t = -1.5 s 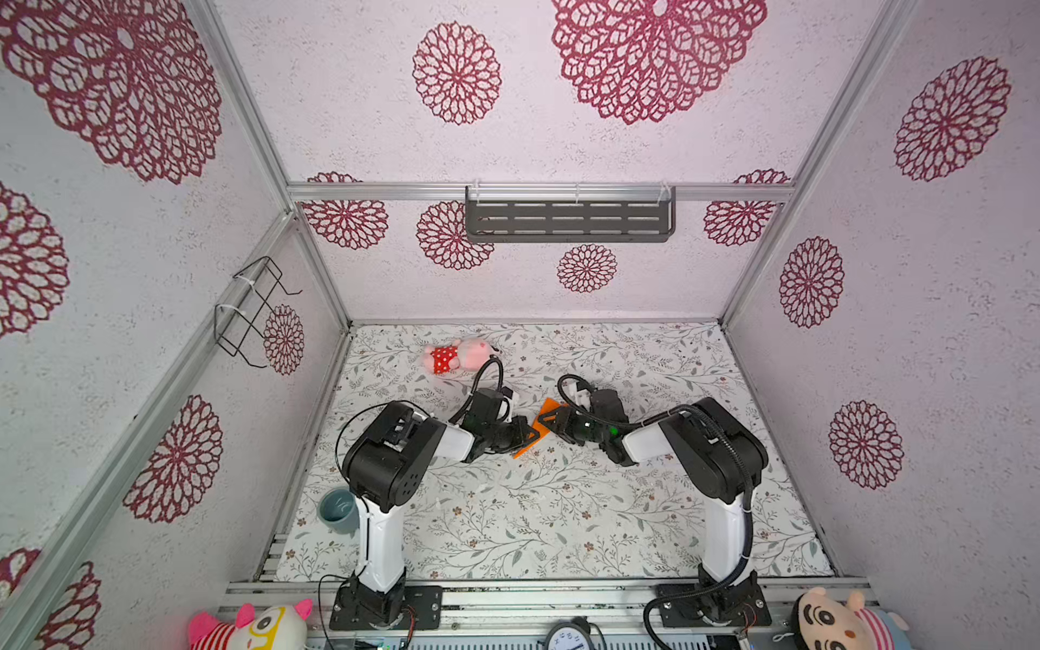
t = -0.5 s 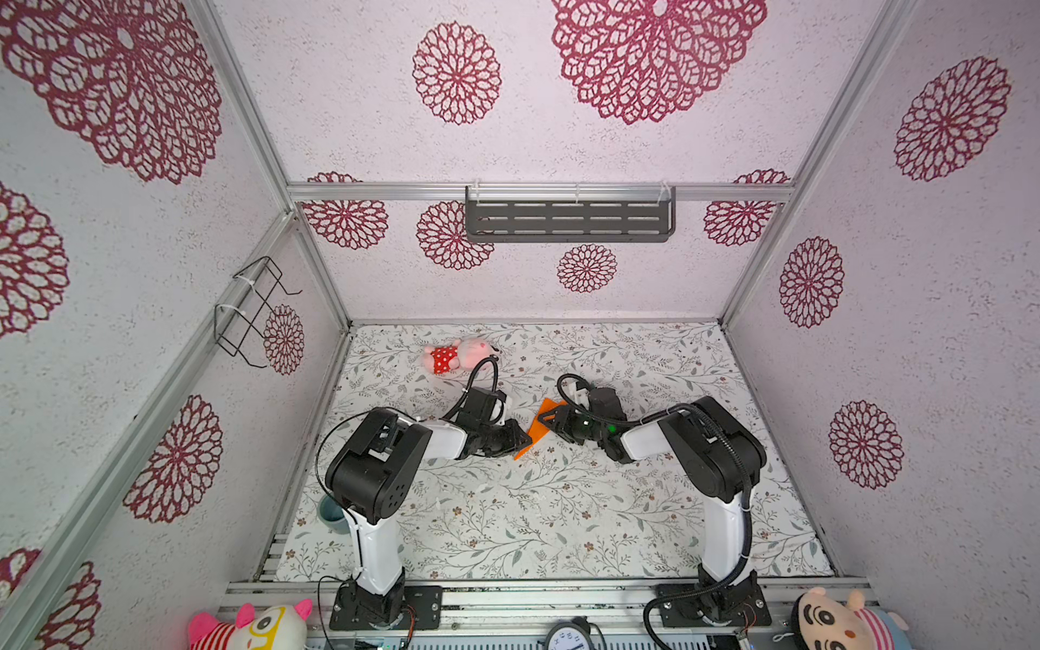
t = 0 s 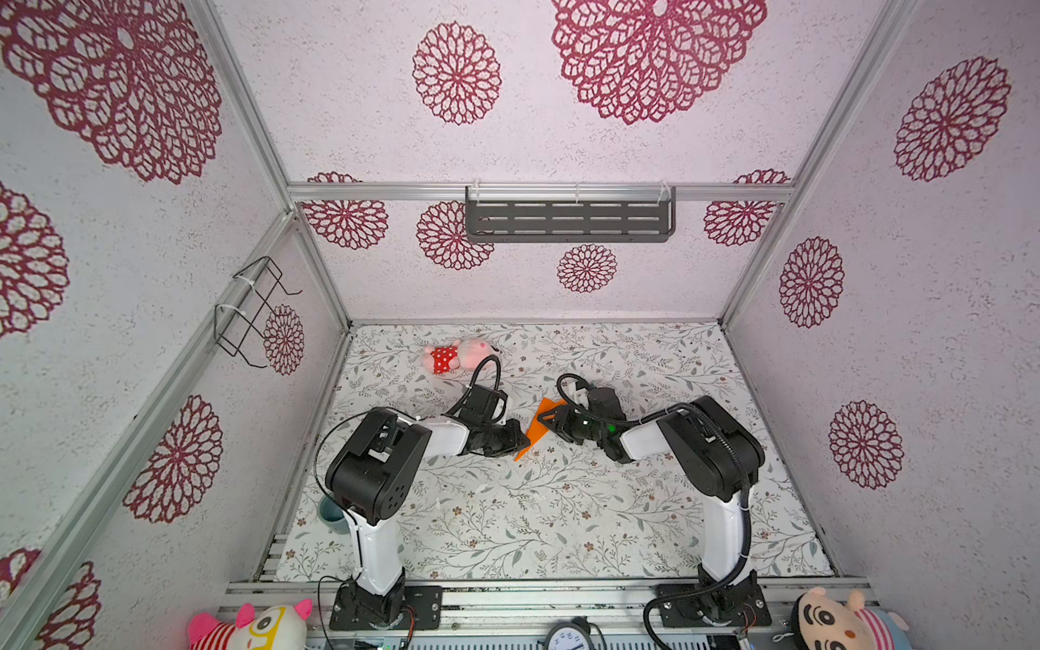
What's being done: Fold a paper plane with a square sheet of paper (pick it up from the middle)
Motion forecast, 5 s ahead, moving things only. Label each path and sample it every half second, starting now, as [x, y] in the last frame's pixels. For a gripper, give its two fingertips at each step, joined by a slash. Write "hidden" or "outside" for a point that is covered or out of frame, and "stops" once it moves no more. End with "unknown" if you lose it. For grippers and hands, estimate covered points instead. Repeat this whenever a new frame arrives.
robot's left gripper: [525, 444]/[528, 443] [522, 436]/[528, 434] [537, 425]/[540, 425] [532, 438]/[534, 438] [530, 442]/[531, 442] [529, 443]/[530, 443] [525, 447]/[528, 447] [521, 449]/[524, 449] [520, 435]/[525, 435] [516, 443]/[520, 444] [513, 446]/[516, 446]

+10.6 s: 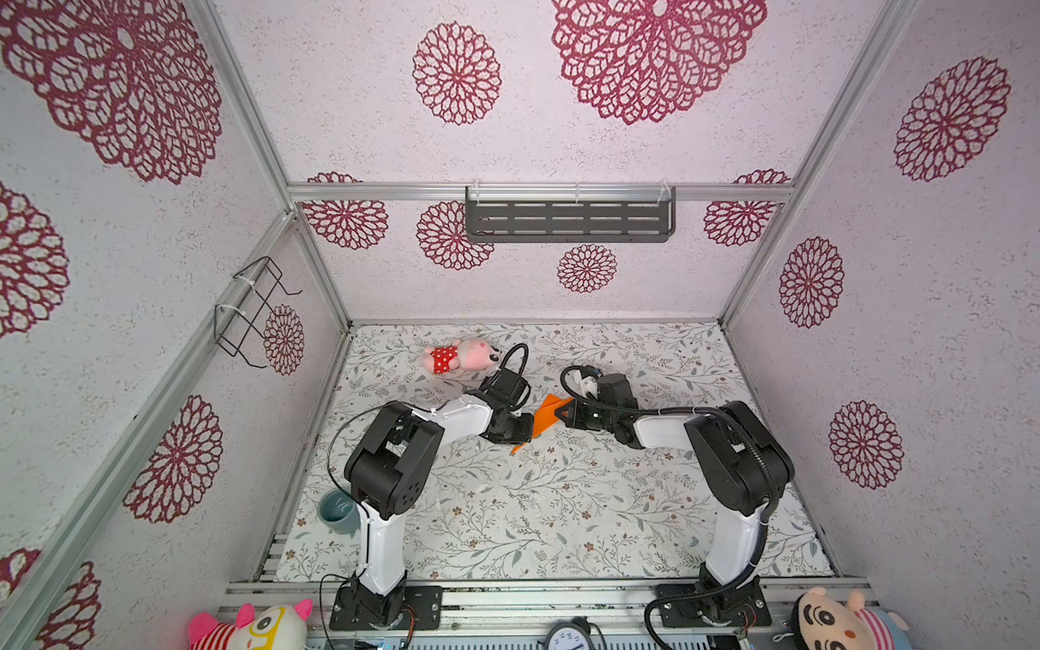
robot's right gripper: [554, 413]/[555, 413] [540, 425]/[540, 425] [557, 415]/[557, 415] [574, 405]/[574, 405] [564, 411]/[564, 411] [538, 419]/[538, 419] [567, 408]/[567, 408] [586, 402]/[587, 403] [551, 413]/[552, 413] stops

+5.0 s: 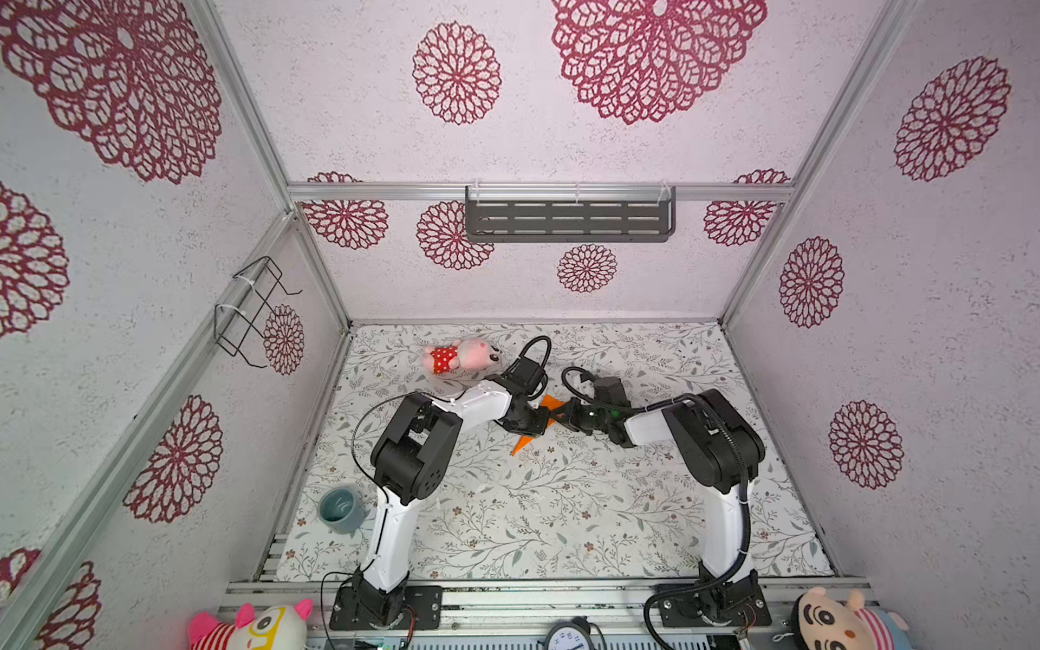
orange paper plane: [544, 421] [544, 421] [544, 421] [544, 421] [544, 421] [544, 421] [544, 421] [545, 422] [545, 427] [535, 427] [521, 424]
robot's left gripper: [540, 432]/[541, 432] [534, 435]/[534, 435] [521, 444]/[522, 445] [506, 459]/[506, 459] [472, 417]/[501, 416] [432, 417]/[472, 408] [433, 417]/[472, 408] [436, 418]/[475, 409] [436, 418]/[475, 409] [465, 424]/[499, 414] [510, 430]/[525, 422]
robot's right gripper: [550, 415]/[550, 415] [551, 414]/[551, 415] [551, 414]/[551, 415] [551, 414]/[551, 414] [556, 403]/[568, 408] [540, 398]/[565, 406] [533, 404]/[561, 411] [539, 411]/[565, 416] [556, 422]/[559, 423] [541, 412]/[542, 412] [527, 418]/[528, 418]

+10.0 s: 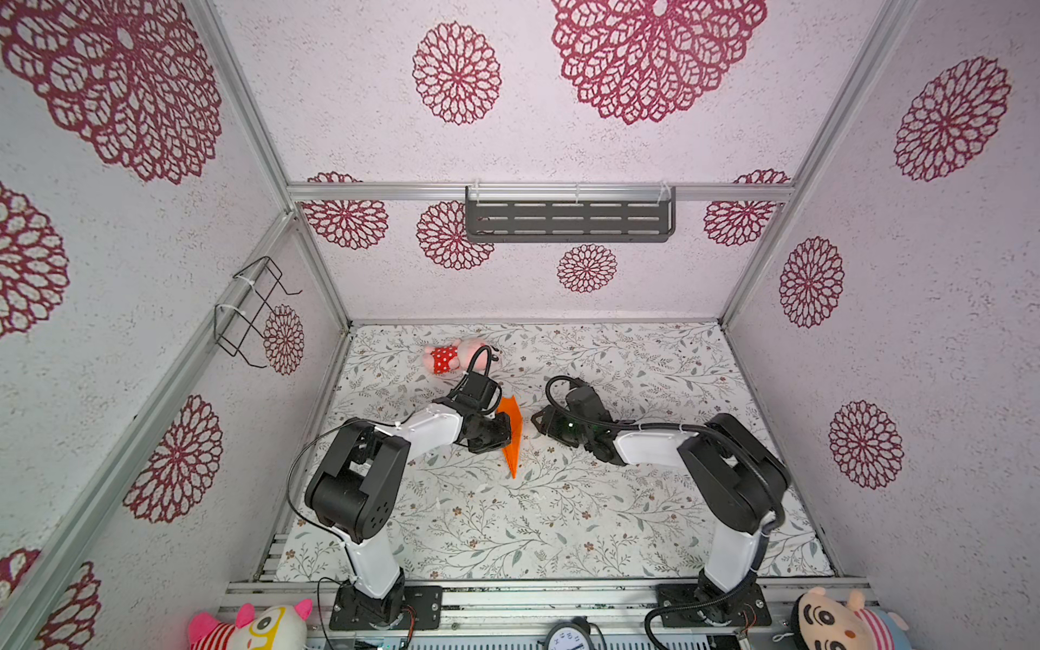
orange paper plane: [510, 432] [488, 445] [485, 450] [483, 450] [495, 437] [530, 409] stops
robot's left gripper: [508, 441]/[509, 441] [483, 447]/[484, 447] [479, 455]/[485, 455] [477, 460]/[486, 460] [484, 455]/[485, 455] [530, 414]/[532, 414] [532, 408]/[536, 408] [529, 412]/[534, 411] [519, 408]/[537, 407] [440, 369]/[477, 358] [345, 437]/[388, 417]
robot's right gripper: [533, 417]/[546, 425] [567, 415]/[587, 423] [567, 416]/[587, 424] [565, 415]/[585, 423] [568, 415]/[590, 423] [610, 409]/[641, 423] [619, 415]/[651, 429] [616, 415]/[647, 430] [614, 400]/[650, 416] [644, 364]/[687, 378] [685, 424]/[730, 437]

